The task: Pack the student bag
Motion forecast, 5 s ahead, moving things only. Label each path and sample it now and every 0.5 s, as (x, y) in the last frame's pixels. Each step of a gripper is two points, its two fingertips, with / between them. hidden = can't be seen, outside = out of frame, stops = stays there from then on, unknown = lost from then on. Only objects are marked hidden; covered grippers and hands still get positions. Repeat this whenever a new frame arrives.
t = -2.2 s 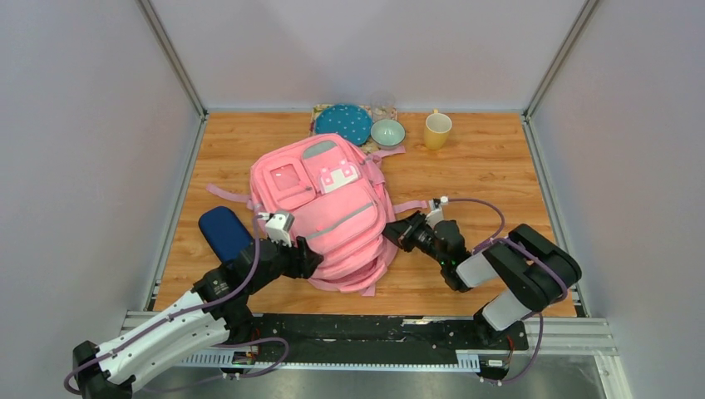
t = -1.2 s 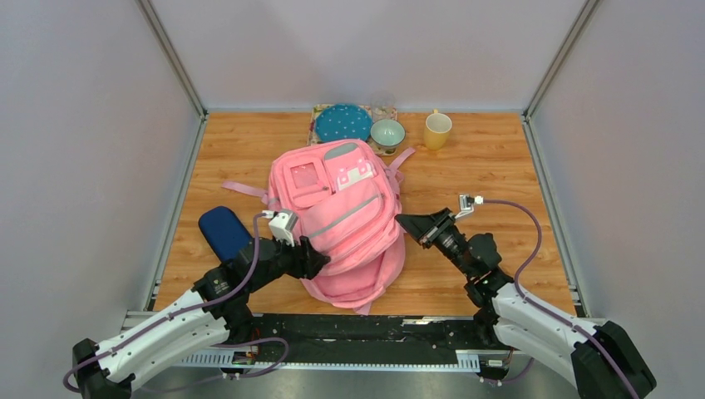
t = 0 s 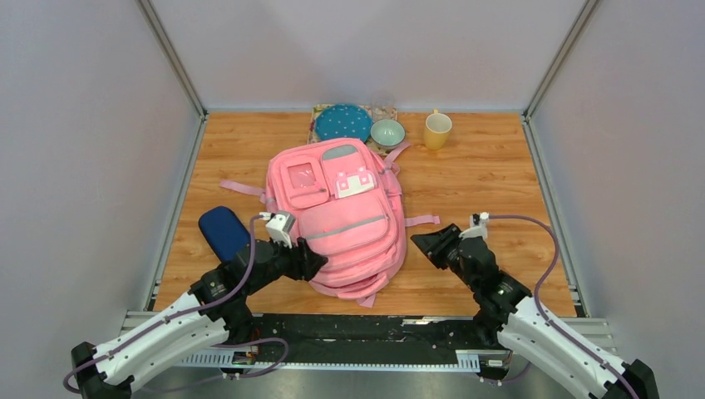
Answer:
robot's left gripper: (311, 252)/(327, 257) (311, 253)/(326, 257) (309, 252)/(324, 256) (309, 252)/(324, 256) (308, 252)/(324, 256) (308, 251)/(323, 256) (306, 246)/(322, 251) (305, 244)/(320, 248) (294, 248)/(311, 250) (269, 258)/(294, 259) (280, 260)/(304, 260)
robot's right gripper: (412, 237)/(416, 240) (393, 225)/(404, 233) (398, 221)/(406, 227) (401, 225)/(408, 230) (396, 228)/(399, 229) (397, 230)/(399, 231) (393, 226)/(393, 226) (395, 212)/(395, 212) (409, 216)/(420, 228) (392, 262)/(405, 269) (383, 273)/(397, 279)

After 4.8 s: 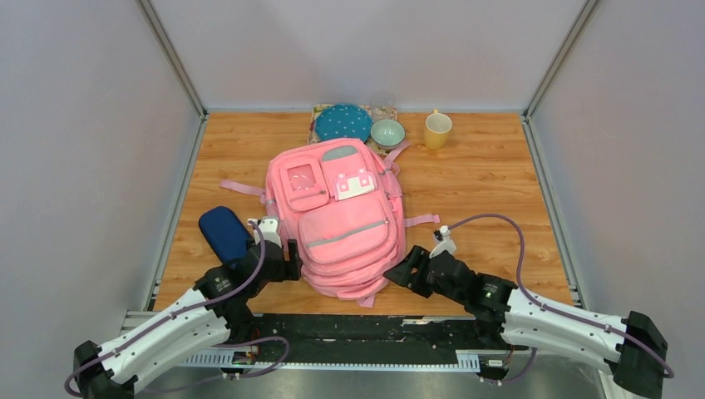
pink backpack: (336, 217) (338, 215) (348, 215) (358, 213) (367, 211) (374, 209) (375, 209) stops
robot's left gripper: (275, 260)/(301, 261) (293, 256)/(307, 255) (324, 257)/(324, 257) (354, 254)/(354, 254) (365, 257)/(365, 257) (376, 256)/(376, 256) (377, 255)/(377, 255) (379, 253)/(379, 253) (383, 251)/(383, 251) stops
robot's right gripper: (385, 274)/(399, 280) (385, 274)/(398, 280) (395, 273)/(408, 279) (398, 272)/(411, 275) (380, 292)/(392, 292) (376, 279)/(392, 280) (377, 274)/(390, 274) (375, 277)/(389, 277) (381, 278)/(396, 279) (383, 263)/(396, 265) (380, 268)/(392, 270)

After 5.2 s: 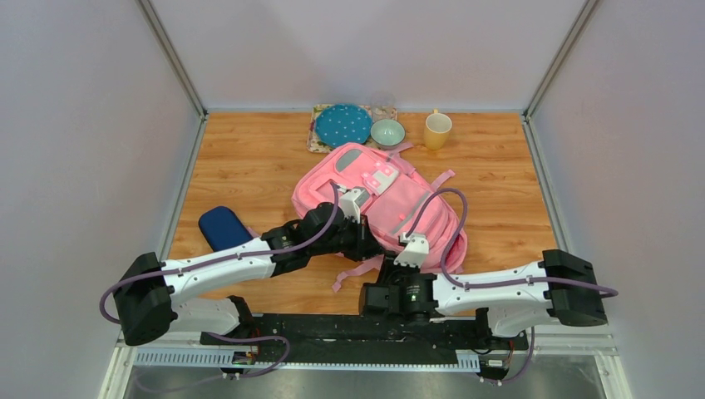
pink backpack: (380, 208) (380, 208) (382, 209) (383, 209) (381, 210) (378, 210) (374, 210) (363, 212) stops
robot's left gripper: (385, 250)/(385, 250) (391, 246)/(391, 246) (387, 244)/(388, 244) (360, 260)/(372, 265) (362, 253)/(378, 257) (355, 249)/(373, 247) (361, 243)/(361, 243) (331, 243)/(331, 243) (312, 256)/(331, 256) (330, 284)/(348, 281) (353, 270)/(370, 266)
robot's right gripper: (384, 264)/(396, 265) (394, 262)/(394, 262) (398, 265)/(398, 265) (397, 270)/(397, 270) (394, 275)/(394, 275) (392, 278)/(392, 278) (397, 277)/(397, 277) (412, 277)/(412, 277) (403, 282)/(403, 282) stops

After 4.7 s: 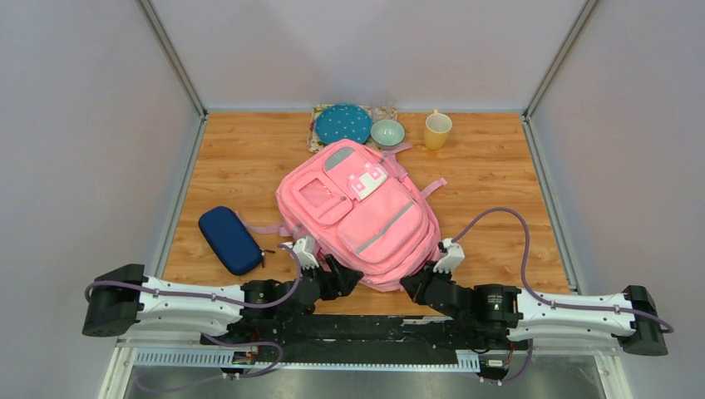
pink backpack: (358, 214) (358, 214) (358, 214) (355, 220) (351, 224) (352, 224) (353, 225) (354, 225) (354, 226) (347, 231) (344, 232)
robot's left gripper: (344, 275)/(362, 272) (355, 272)/(372, 268) (363, 276)/(374, 271) (349, 281)/(349, 281) (324, 283)/(328, 281) (311, 272)/(334, 279) (353, 276)/(368, 299) (379, 276)/(391, 302) (392, 289)/(392, 289) (335, 294)/(335, 294) (327, 292)/(332, 298)
robot's right gripper: (404, 280)/(404, 280) (405, 280)/(405, 280) (405, 281)/(405, 281) (410, 281)/(410, 281) (413, 282)/(413, 282) (415, 280)/(415, 280) (418, 280)/(418, 280) (419, 280)/(419, 280) (418, 281)/(418, 281) (426, 276)/(426, 276) (387, 291)/(397, 287)

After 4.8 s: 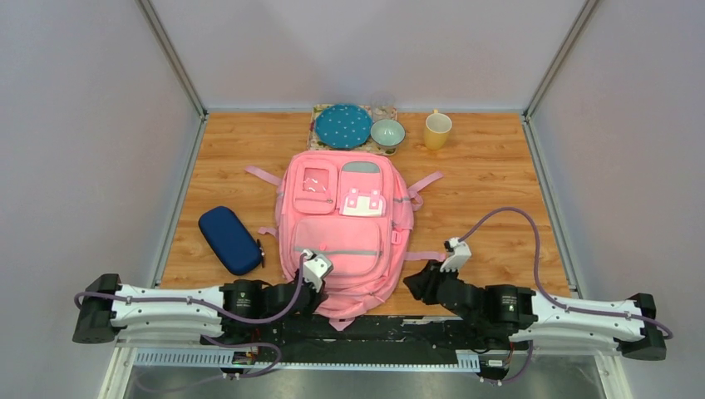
pink backpack: (344, 233) (344, 232) (345, 232) (345, 231) (346, 231) (345, 231) (339, 228) (336, 226) stops
robot's left gripper: (326, 294)/(326, 294) (336, 291)/(342, 299) (336, 290)/(343, 298) (339, 287)/(348, 299) (345, 289)/(355, 305) (354, 293)/(354, 293) (337, 286)/(337, 286) (332, 283)/(332, 283) (314, 281)/(314, 281) stops
robot's right gripper: (406, 279)/(412, 279) (374, 303)/(385, 296) (375, 300)/(383, 294) (375, 296)/(375, 296) (373, 301)/(373, 301) (376, 299)/(376, 299) (377, 284)/(377, 284) (377, 275)/(377, 275) (405, 286)/(406, 285) (380, 265)/(390, 265) (369, 260)/(378, 263)

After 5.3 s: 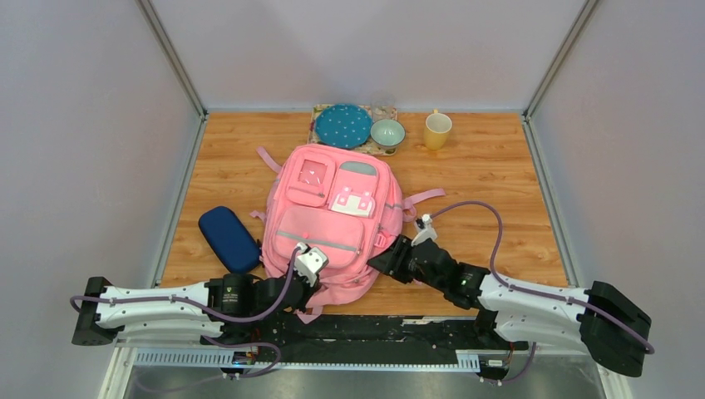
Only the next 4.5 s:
pink backpack: (332, 224) (332, 223) (336, 225) (338, 224) (338, 224) (338, 224) (338, 224) (343, 225) (347, 226) (355, 227)
robot's left gripper: (320, 283)/(320, 283) (320, 281)/(324, 284) (332, 281)/(337, 286) (336, 282)/(336, 282) (336, 281)/(336, 281) (336, 280)/(336, 280) (335, 281)/(335, 281) (331, 278)/(331, 278) (323, 280)/(323, 280) (341, 286)/(341, 286)
robot's right gripper: (368, 261)/(377, 265) (368, 253)/(368, 253) (372, 249)/(372, 249) (387, 260)/(396, 262) (378, 289)/(389, 284) (367, 281)/(379, 274) (364, 279)/(365, 279) (376, 271)/(376, 271) (398, 248)/(398, 248) (420, 258)/(420, 258)

